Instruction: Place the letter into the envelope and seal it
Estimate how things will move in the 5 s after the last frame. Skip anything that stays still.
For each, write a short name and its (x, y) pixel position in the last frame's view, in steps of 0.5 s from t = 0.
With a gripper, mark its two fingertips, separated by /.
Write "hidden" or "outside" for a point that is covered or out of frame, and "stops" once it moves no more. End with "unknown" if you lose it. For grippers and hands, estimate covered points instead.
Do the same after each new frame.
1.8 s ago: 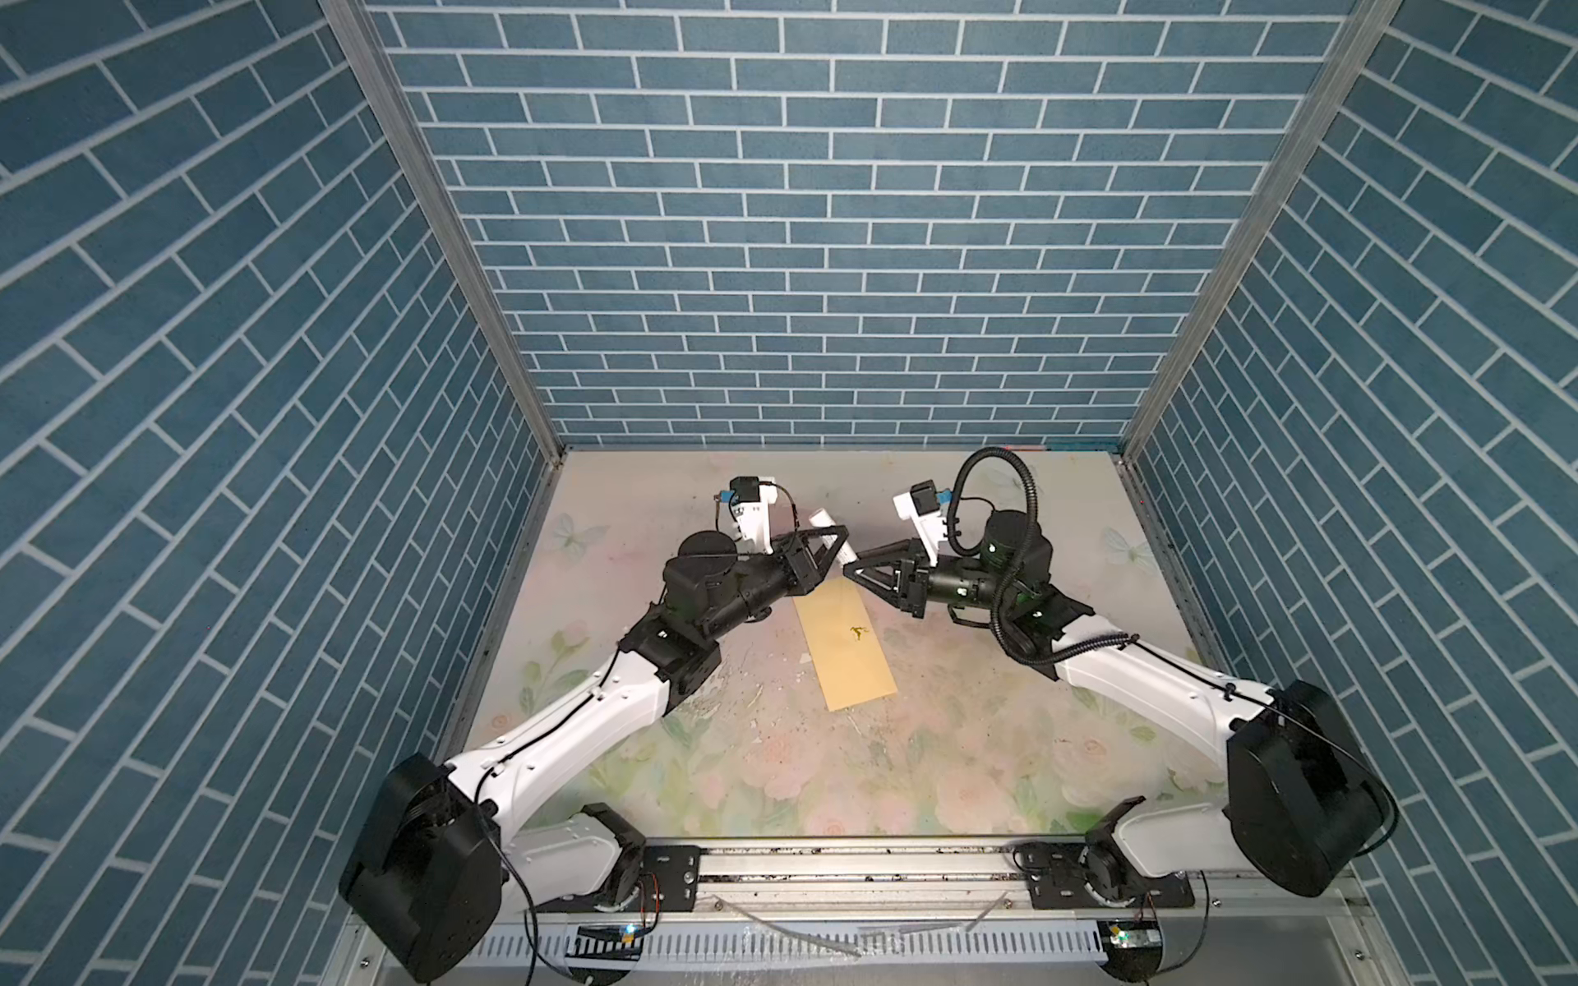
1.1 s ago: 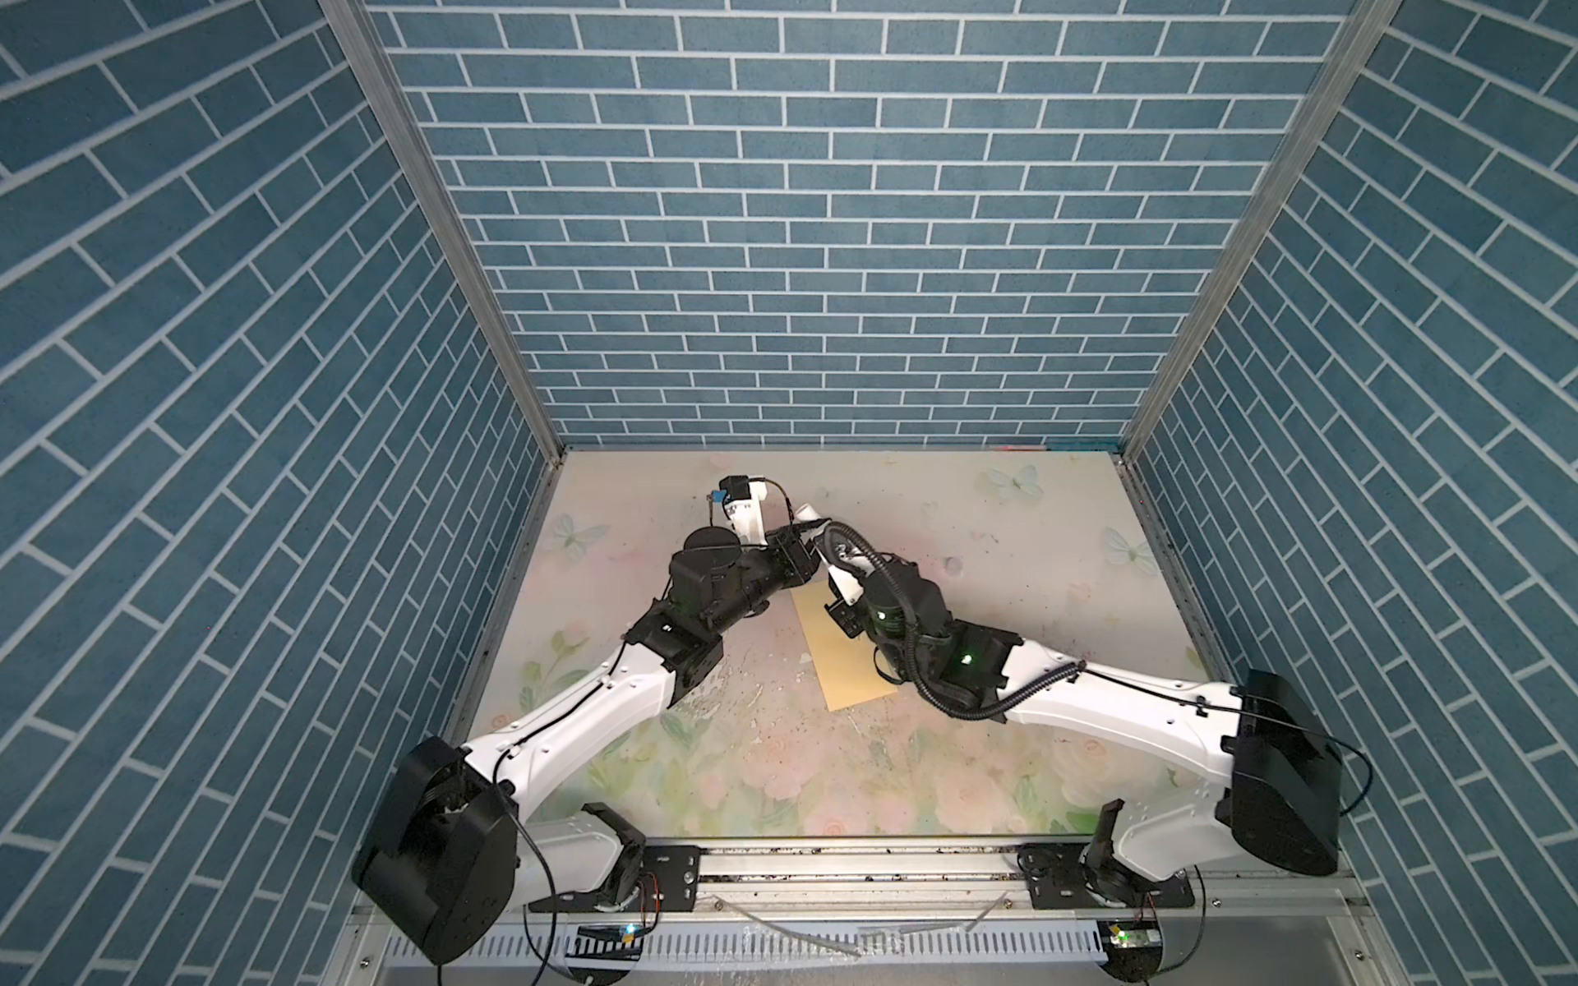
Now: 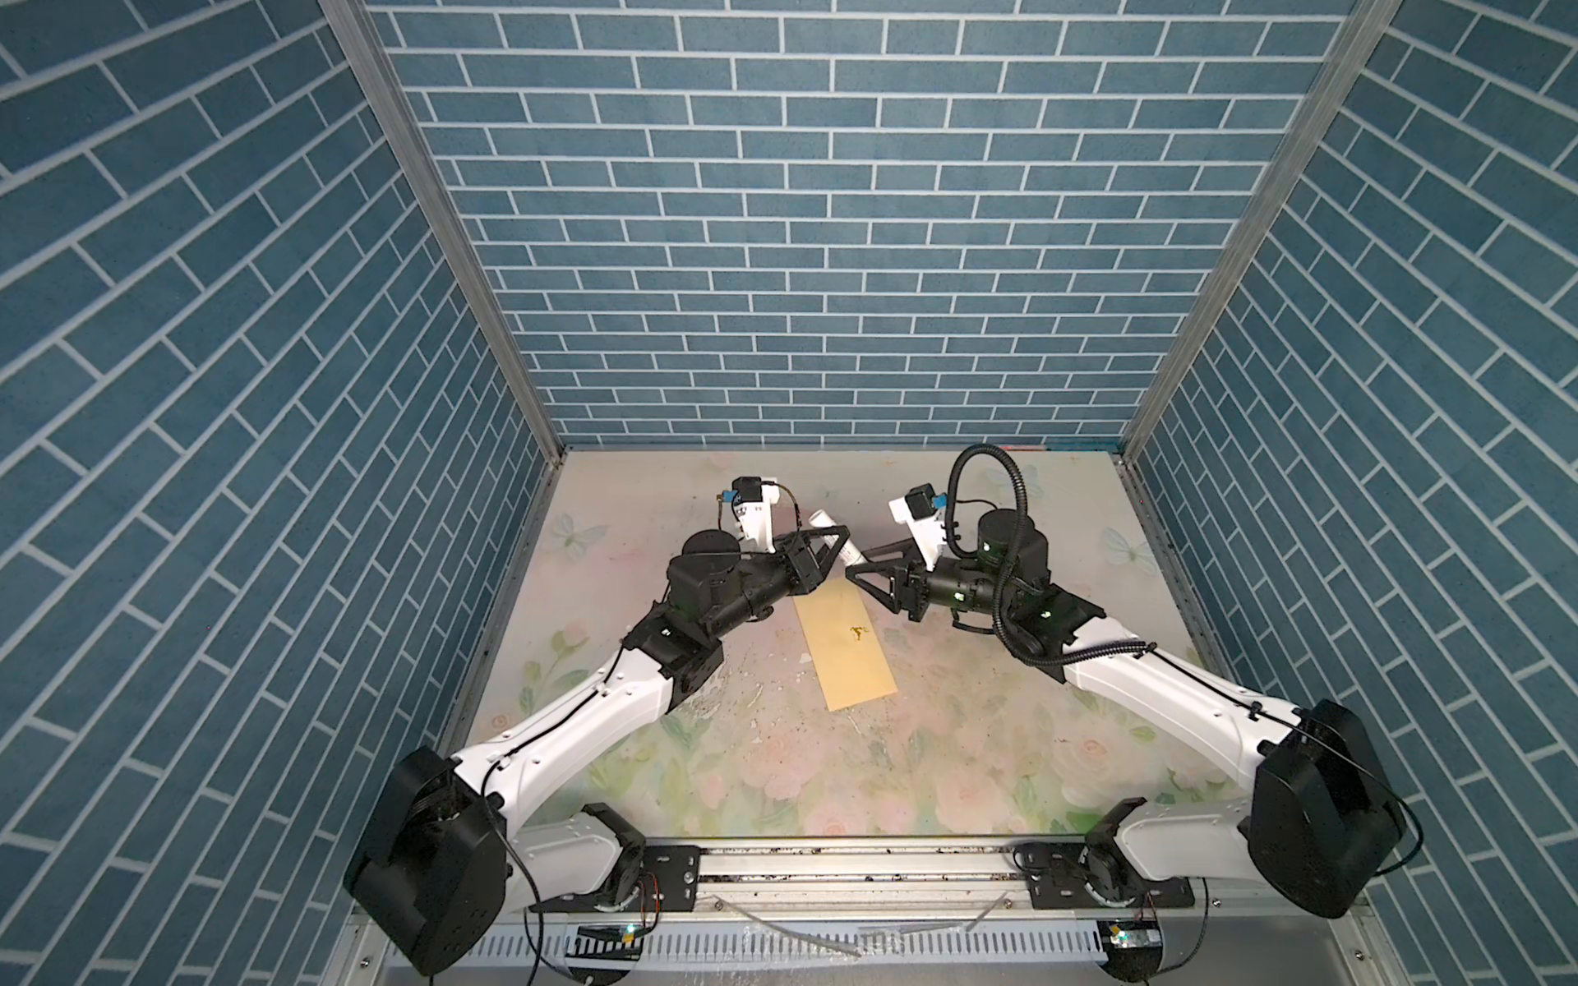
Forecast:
white glue stick: (833, 537) (833, 537) (824, 535) (830, 539) (832, 560) (833, 586) stops
robot's left gripper: (837, 533)/(847, 531) (835, 534)/(845, 532) (828, 535)/(839, 531) (830, 534)/(840, 531) (815, 535)/(829, 540) (832, 572)/(845, 586) (842, 580)/(854, 595) stops
robot's right gripper: (847, 571)/(857, 559) (846, 569)/(853, 562) (842, 564)/(855, 554) (842, 564)/(862, 548) (869, 577)/(900, 546) (865, 592)/(892, 558) (840, 598)/(863, 565) (830, 591)/(845, 571) (833, 592)/(841, 579) (838, 585)/(847, 574) (841, 577)/(851, 567)

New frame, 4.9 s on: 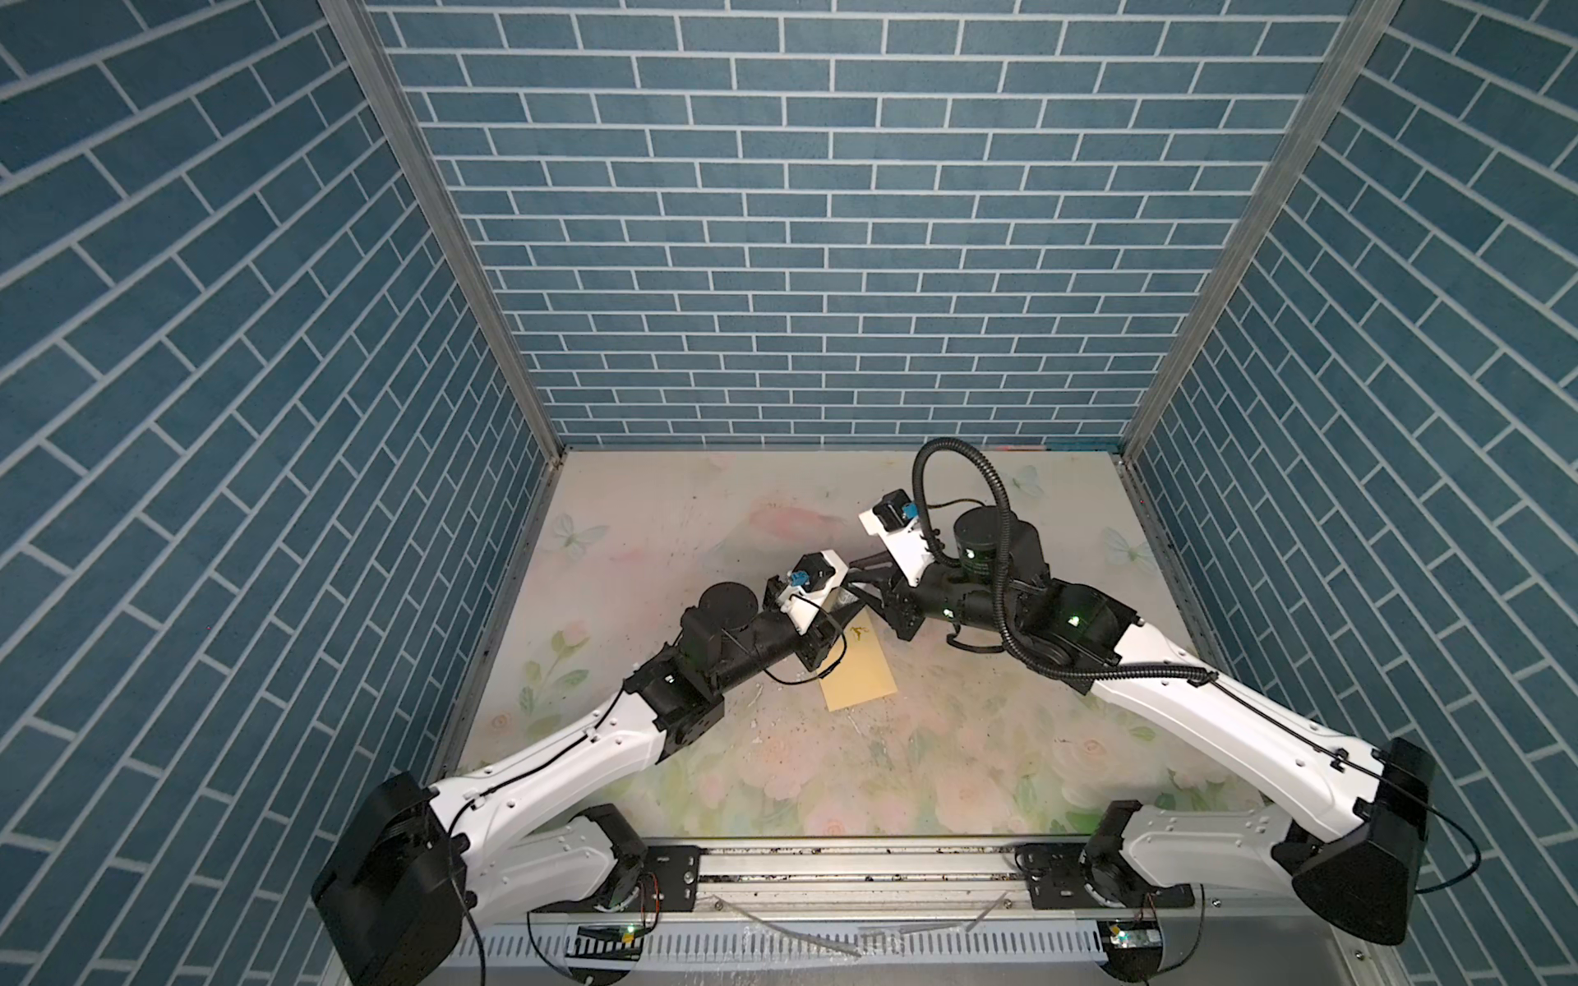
white glue stick: (836, 589) (824, 593) (813, 596) (815, 601) (820, 604) (821, 604) (821, 604) (821, 604) (825, 610) (836, 621) (840, 625)
robot's left gripper: (848, 578)/(866, 601) (841, 586)/(853, 599) (814, 588)/(828, 599) (815, 597)/(829, 607) (821, 601)/(835, 611) (823, 603)/(837, 613) (824, 603)/(837, 613) (824, 603)/(837, 613) (829, 606)/(842, 617) (844, 615)/(855, 630) (849, 620)/(859, 636)
robot's right gripper: (842, 579)/(851, 568) (848, 571)/(872, 548) (949, 531)/(997, 521) (946, 539)/(995, 536) (942, 554)/(976, 552) (940, 558)/(962, 556) (944, 563)/(962, 560) (947, 563)/(959, 560) (942, 529)/(955, 527) (901, 546)/(910, 542) (877, 583)/(884, 577)

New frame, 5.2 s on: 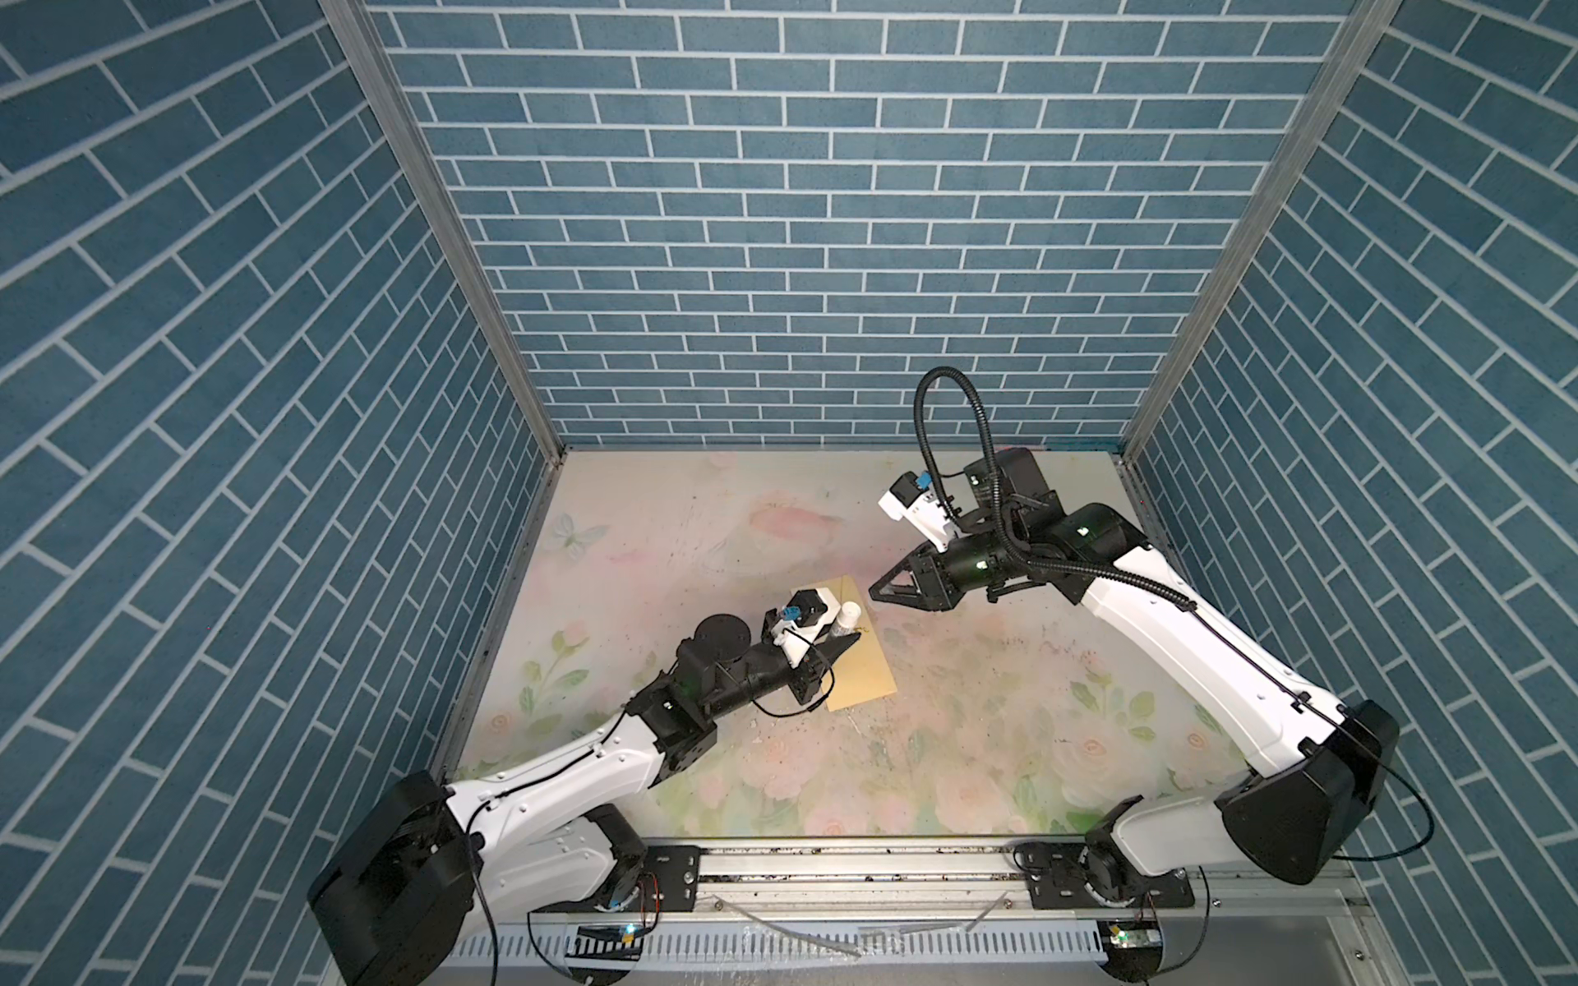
robot's left gripper: (849, 620)/(859, 636) (849, 620)/(859, 636) (849, 620)/(859, 636) (848, 621)/(859, 636) (848, 623)/(858, 638) (847, 626)/(857, 641) (844, 630)/(854, 645) (832, 641)/(843, 655) (818, 643)/(829, 655) (815, 611)/(829, 622) (837, 606)/(849, 616)
robot's right gripper: (872, 595)/(879, 589) (861, 600)/(867, 593) (852, 603)/(858, 596) (846, 603)/(852, 596) (840, 604)/(847, 597) (835, 610)/(843, 601) (832, 623)/(841, 613) (821, 635)/(830, 626) (808, 633)/(818, 627) (812, 598)/(831, 587) (845, 598)/(871, 568)

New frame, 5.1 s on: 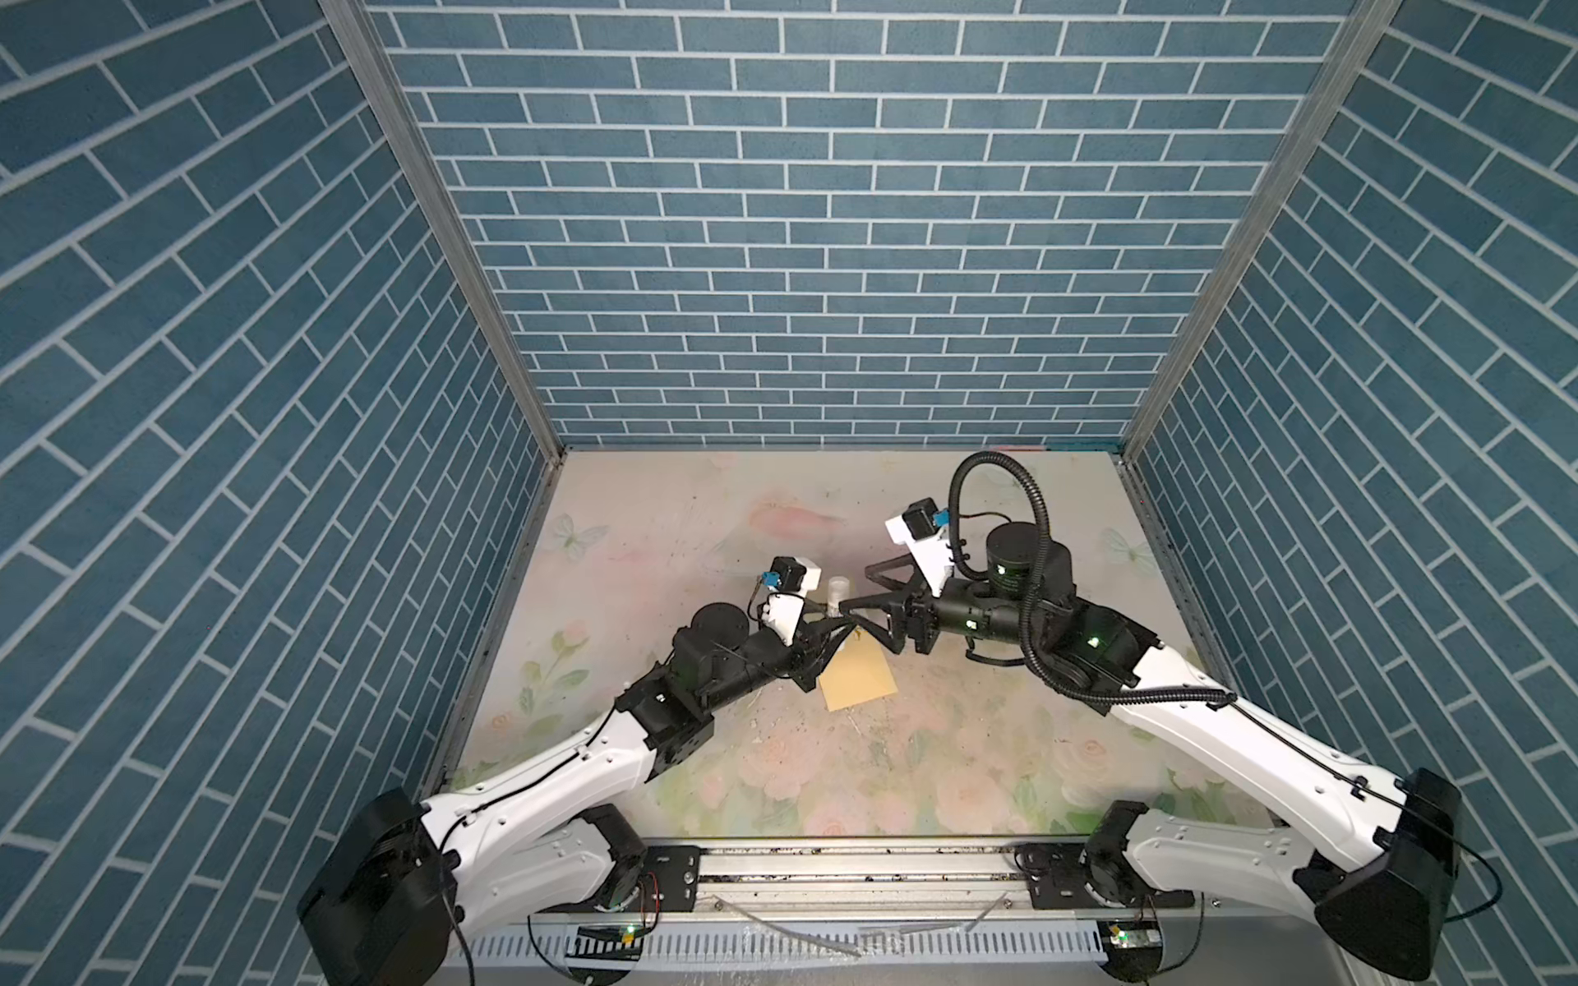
white glue stick: (836, 609) (848, 609) (853, 607) (885, 575) (933, 567) (943, 586) stops
robot's left gripper: (845, 610)/(857, 620) (860, 614)/(870, 626) (860, 616)/(870, 628) (802, 579)/(853, 619) (763, 582)/(822, 615) (757, 591)/(817, 622) (760, 591)/(819, 621) (760, 590)/(820, 620) (754, 589)/(814, 618) (678, 574)/(749, 583) (578, 602)/(647, 589)
robot's right gripper: (841, 606)/(865, 574) (841, 627)/(851, 603) (839, 616)/(844, 604) (876, 558)/(889, 550) (930, 552)/(944, 549) (929, 585)/(943, 583) (931, 585)/(944, 584) (933, 590)/(946, 589) (931, 590)/(948, 589) (928, 558)/(965, 557) (1019, 551)/(1077, 556)

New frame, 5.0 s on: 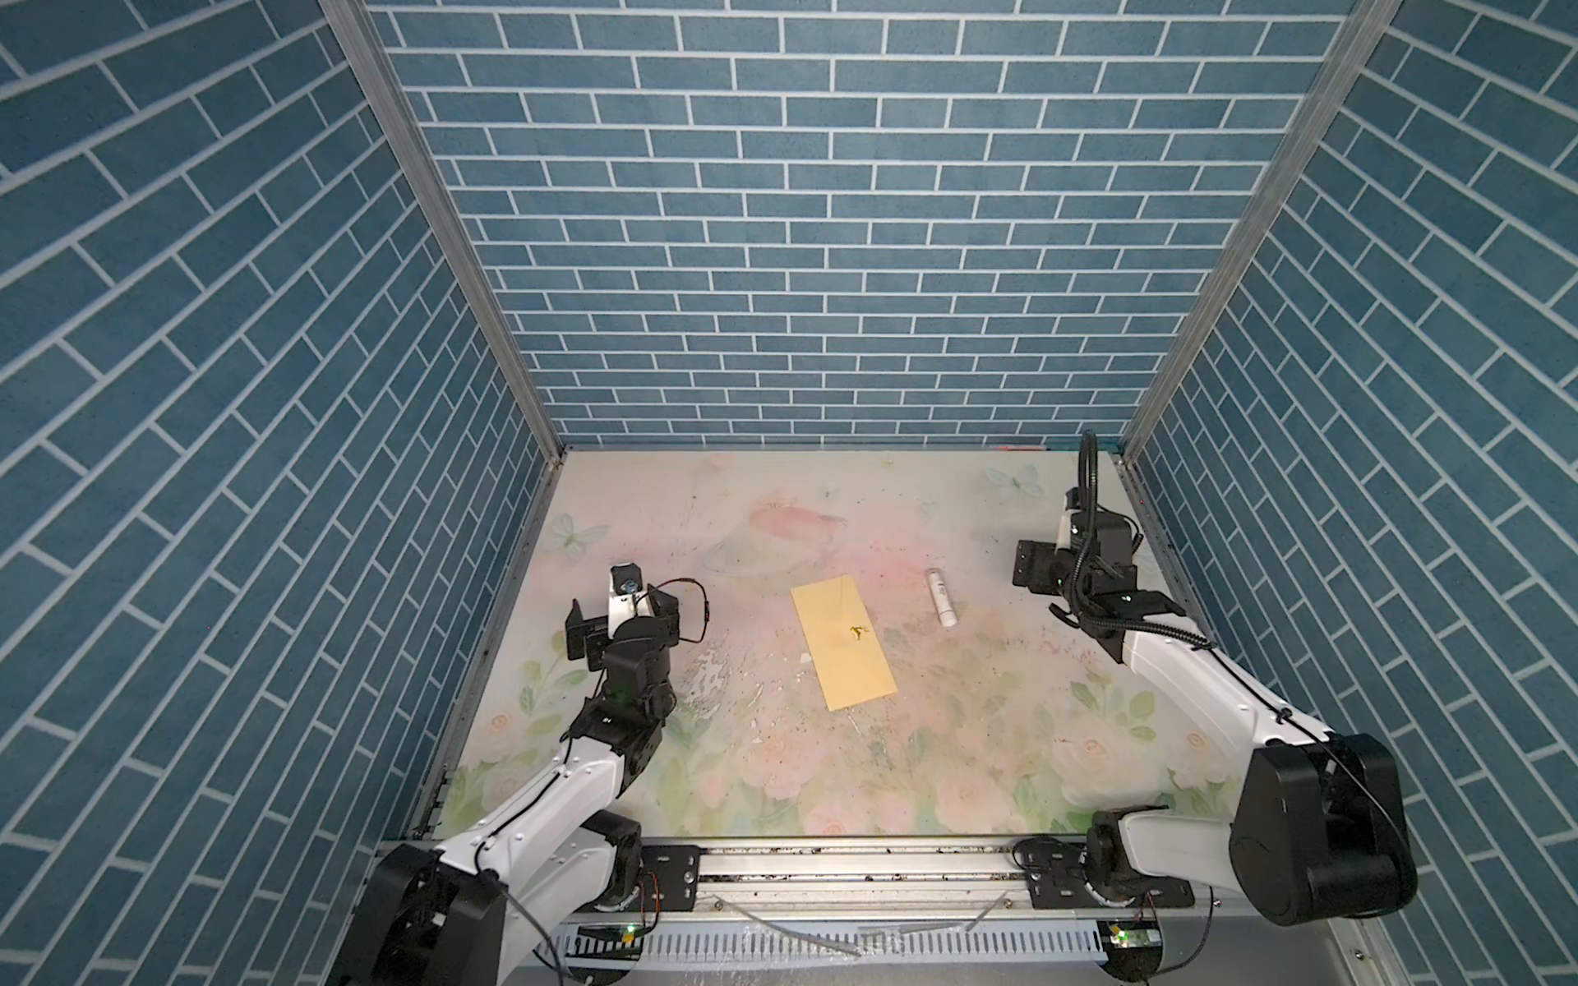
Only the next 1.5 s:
robot's left gripper: (578, 602)/(647, 589) (570, 605)/(635, 593) (585, 584)/(650, 579) (614, 583)/(675, 583)
robot's right gripper: (1019, 551)/(1077, 556) (1050, 583)/(1109, 591) stops

